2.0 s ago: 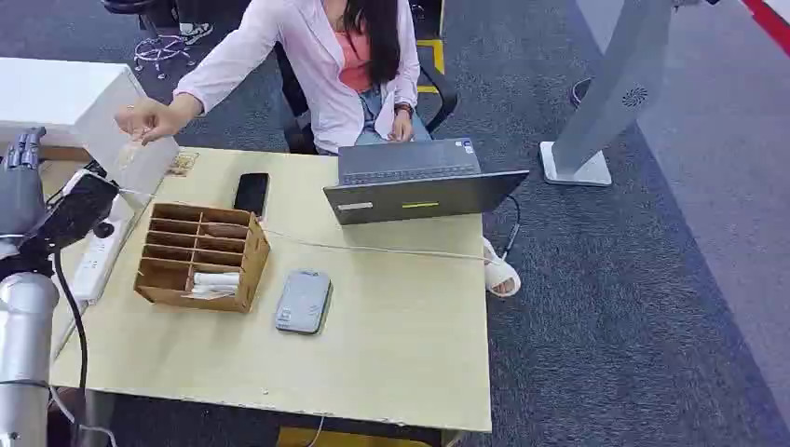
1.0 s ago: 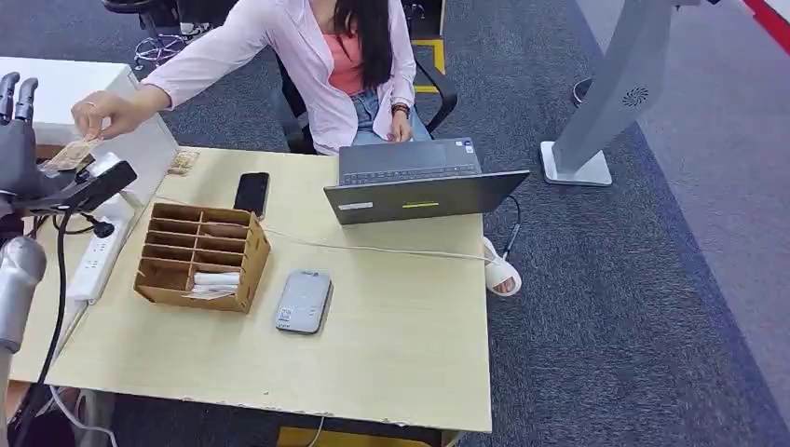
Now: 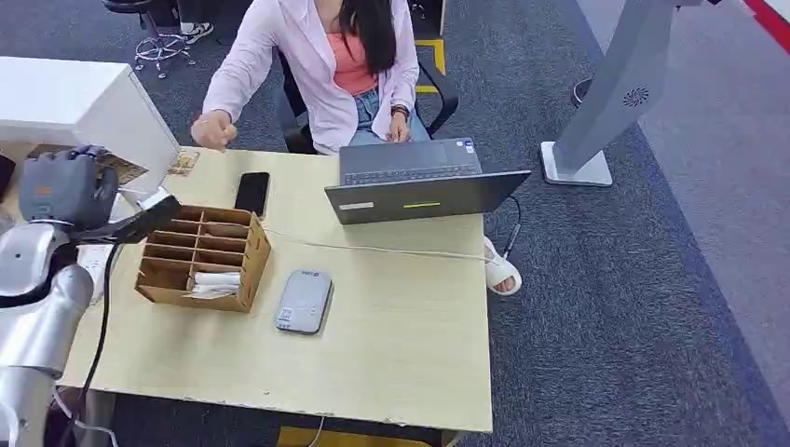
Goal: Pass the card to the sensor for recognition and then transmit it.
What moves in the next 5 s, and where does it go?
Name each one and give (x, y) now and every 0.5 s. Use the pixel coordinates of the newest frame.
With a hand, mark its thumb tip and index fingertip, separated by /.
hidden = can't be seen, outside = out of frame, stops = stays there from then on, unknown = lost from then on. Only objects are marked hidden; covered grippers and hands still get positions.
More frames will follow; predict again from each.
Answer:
beige patterned card: (118, 167) (219, 185) (242, 196) (289, 229) (298, 259) (294, 267) (251, 228) (164, 151) (130, 123) (164, 137) (221, 156)
robot hand: (110, 169)/(104, 152) (211, 189)/(211, 175) (235, 197)/(235, 183) (285, 229)/(285, 214) (296, 258)/(297, 242) (294, 268)/(297, 252) (248, 227)/(249, 211) (157, 151)/(155, 132) (119, 123)/(116, 103) (129, 138)/(121, 105) (146, 159)/(131, 106)
human hand on the left: (231, 138)/(222, 148) (389, 132)/(389, 139) (392, 130)/(396, 139) (391, 131)/(394, 140) (391, 131)/(394, 140) (391, 131)/(394, 140) (362, 132)/(360, 139) (290, 134)/(276, 138) (183, 120)/(173, 141) (168, 121)/(163, 151) (229, 140)/(224, 164)

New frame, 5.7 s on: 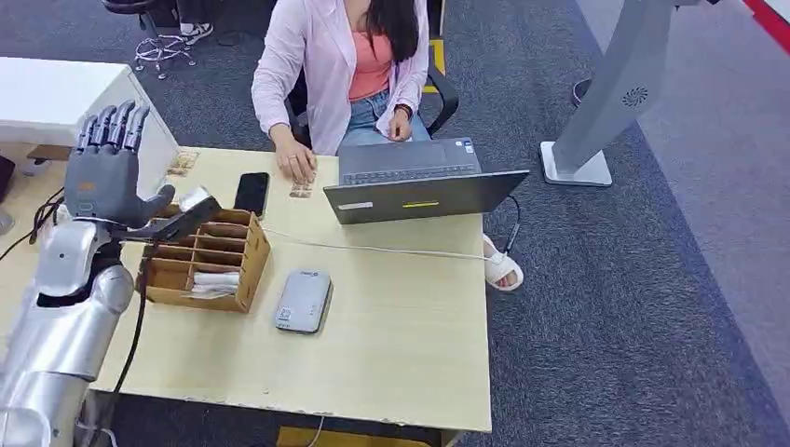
robot hand: (170, 189)/(146, 107) (185, 238)/(165, 158) (200, 286)/(185, 210) (215, 335)/(205, 261) (221, 331)/(212, 257) (220, 332)/(211, 259) (211, 330)/(199, 258) (202, 330)/(188, 258) (199, 328)/(184, 259) (192, 312)/(190, 282) (188, 306)/(192, 293)
human hand on the right: (390, 136)/(395, 142) (382, 127)/(386, 134) (374, 119)/(377, 126) (367, 110)/(368, 119) (363, 109)/(365, 117) (349, 109)/(353, 117) stops

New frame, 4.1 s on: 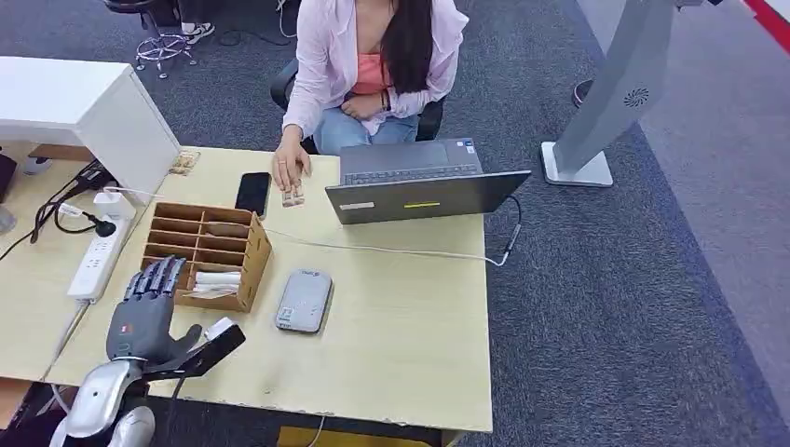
robot hand: (199, 327)/(184, 259) (191, 309)/(191, 287) (188, 306)/(192, 293) (181, 298)/(182, 287) (184, 296)/(179, 275) (187, 304)/(178, 269) (188, 316)/(176, 268) (189, 328)/(174, 266) (191, 326)/(175, 258) (196, 317)/(179, 251) (199, 316)/(181, 249)

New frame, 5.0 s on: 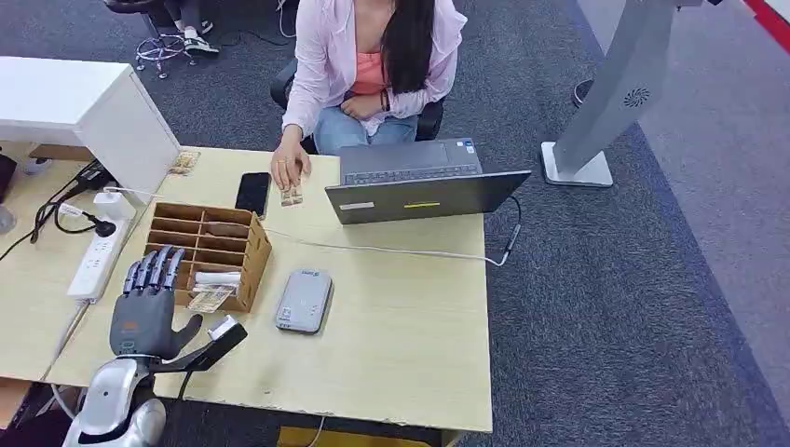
beige patterned card: (293, 193) (293, 193) (293, 193) (293, 193) (293, 193) (292, 192) (293, 191) (286, 192) (241, 204) hidden hidden
beige patterned card: (210, 299) (210, 299) (210, 299) (212, 306) (216, 326) (220, 341) stops
robot hand: (199, 316)/(181, 249) (198, 315)/(182, 248) (198, 314)/(182, 248) (197, 311)/(186, 254) (197, 303)/(194, 271) (197, 296)/(200, 284) (214, 290)/(207, 256) (236, 280)/(215, 216) (219, 268)/(197, 195) (238, 285)/(225, 214) (258, 301)/(252, 232)
human hand on the left: (309, 173)/(298, 186) (309, 173)/(298, 186) (309, 173)/(298, 186) (309, 173)/(297, 186) (309, 173)/(297, 186) (307, 173)/(296, 186) (304, 177)/(296, 189) (295, 185)/(290, 195) (251, 200)/(257, 210) (231, 236)/(229, 248) (211, 273)/(201, 286)

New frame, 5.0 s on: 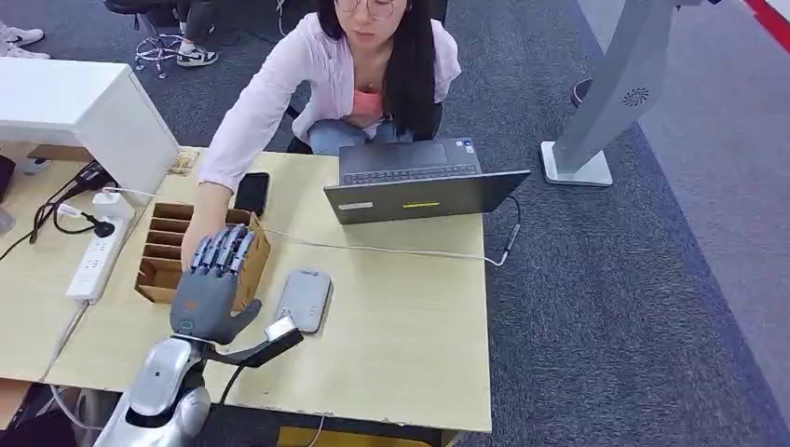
beige patterned card: hidden hidden (207, 293) (207, 293) (207, 293) (207, 293) (207, 293) (192, 272) (165, 238) (139, 204) (121, 176)
robot hand: (258, 301)/(252, 232) (247, 316)/(245, 248) (232, 320)/(230, 252) (216, 313)/(209, 242) (205, 312)/(197, 242) (204, 312)/(197, 243) (205, 305)/(201, 253) (187, 278)/(185, 243) (158, 241)/(156, 215) (129, 205)/(128, 187) (109, 174)/(108, 160)
human hand on the left: (211, 273)/(201, 286) (225, 194)/(219, 208) (293, 141)/(289, 153) (381, 133)/(378, 143) stops

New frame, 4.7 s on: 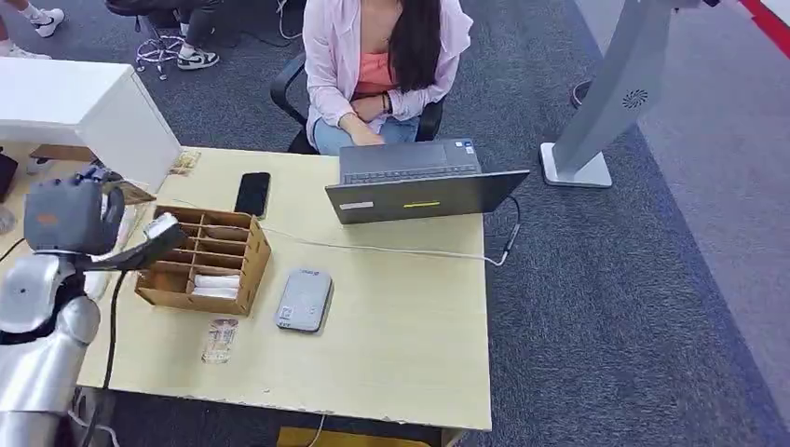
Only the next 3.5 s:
beige patterned card: (128, 190) (117, 166) (105, 142) (106, 148) (111, 154) (119, 159) (265, 178) (303, 190)
robot hand: (117, 190)/(116, 175) (104, 164)/(103, 149) (90, 137)/(89, 123) (93, 144)/(92, 128) (101, 154)/(98, 133) (114, 170)/(110, 136) (130, 193)/(106, 123) (68, 367)/(42, 292)
human hand on the left: (381, 138)/(379, 147) (381, 138)/(379, 147) (381, 138)/(379, 147) (358, 123)/(359, 133) (277, 114)/(280, 126) (161, 148)/(160, 161) (269, 162)/(265, 175) (316, 148)/(310, 158)

